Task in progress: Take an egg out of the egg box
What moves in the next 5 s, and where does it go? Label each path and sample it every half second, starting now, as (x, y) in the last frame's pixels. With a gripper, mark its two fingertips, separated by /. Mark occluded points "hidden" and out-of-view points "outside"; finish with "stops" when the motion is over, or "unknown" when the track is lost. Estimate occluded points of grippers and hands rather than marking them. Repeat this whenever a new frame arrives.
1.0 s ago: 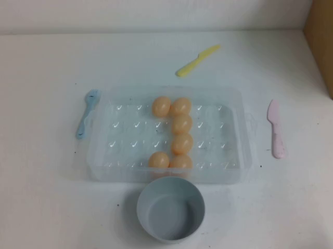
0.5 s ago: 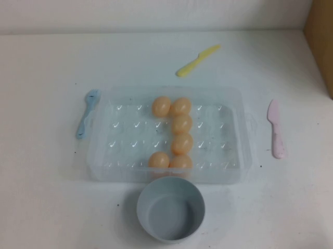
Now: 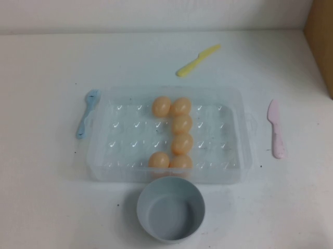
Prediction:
robot's left gripper: outside outside outside outside (42, 126)/(42, 126) (121, 122)/(121, 122) (148, 147)/(148, 147) (146, 148)/(163, 160) (150, 141)/(167, 154) (155, 156)/(171, 169) (154, 158)/(165, 168)

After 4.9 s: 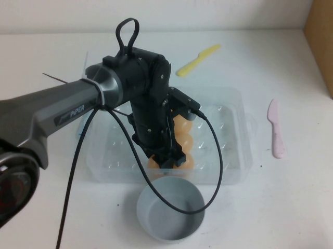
light brown egg: (158, 164) (160, 140) (157, 130) (173, 194) (176, 197) (179, 201) (162, 209) (156, 217) stops
robot's left gripper: (154, 157)/(165, 168) (162, 126)/(174, 137) (145, 119)/(158, 133) (179, 180)/(191, 197) (178, 199)/(188, 216) (183, 163)/(194, 179) (129, 138)/(129, 139) (80, 167)/(81, 167) (47, 167)/(47, 167) (12, 198)/(12, 198) outside

